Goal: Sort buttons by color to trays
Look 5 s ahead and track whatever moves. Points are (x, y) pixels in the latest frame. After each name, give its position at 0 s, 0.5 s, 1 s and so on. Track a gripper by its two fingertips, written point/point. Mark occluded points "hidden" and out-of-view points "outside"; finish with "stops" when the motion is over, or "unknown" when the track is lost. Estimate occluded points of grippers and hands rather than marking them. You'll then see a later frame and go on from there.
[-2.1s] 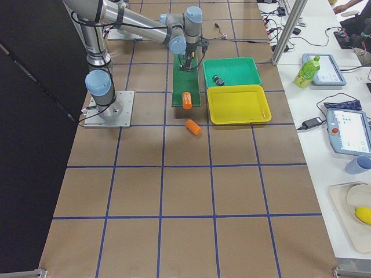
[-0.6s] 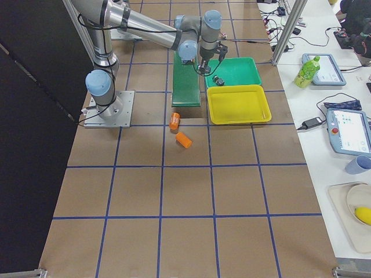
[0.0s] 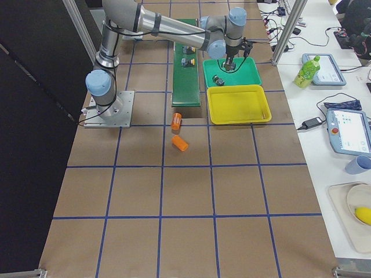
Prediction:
yellow push button: (188, 62) (188, 64) (188, 66) (188, 68) (188, 70) (189, 71) (190, 74) (200, 84) (211, 94) (221, 105) (221, 105)
yellow push button: (189, 50) (189, 52) (189, 54) (189, 55) hidden hidden hidden hidden hidden (189, 68) (189, 69)
robot's right gripper: (228, 66)/(227, 71) (233, 68)/(232, 73) (225, 58)/(222, 69) (197, 58)/(194, 70) (191, 64)/(188, 75) (189, 67)/(187, 77) (188, 71)/(187, 76) (207, 70)/(207, 75) (220, 91)/(220, 96) (219, 86)/(219, 97) (200, 62)/(199, 73)

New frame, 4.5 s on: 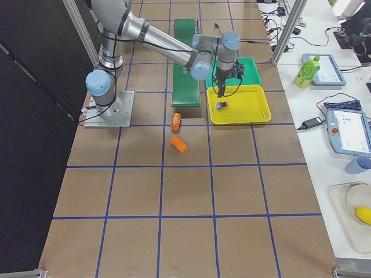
yellow push button: (189, 68) (189, 69) (190, 70) (190, 71) (198, 68) (207, 65) (216, 73) (227, 89) (233, 98) stops
robot's right gripper: (218, 85)/(218, 97) (199, 61)/(199, 72) (188, 57)/(187, 68) (188, 63)/(187, 74) (186, 70)/(185, 77) (195, 67)/(195, 71) (221, 74)/(220, 78) (230, 90)/(230, 95) (227, 78)/(227, 90) (203, 49)/(204, 61) (182, 38)/(182, 50)

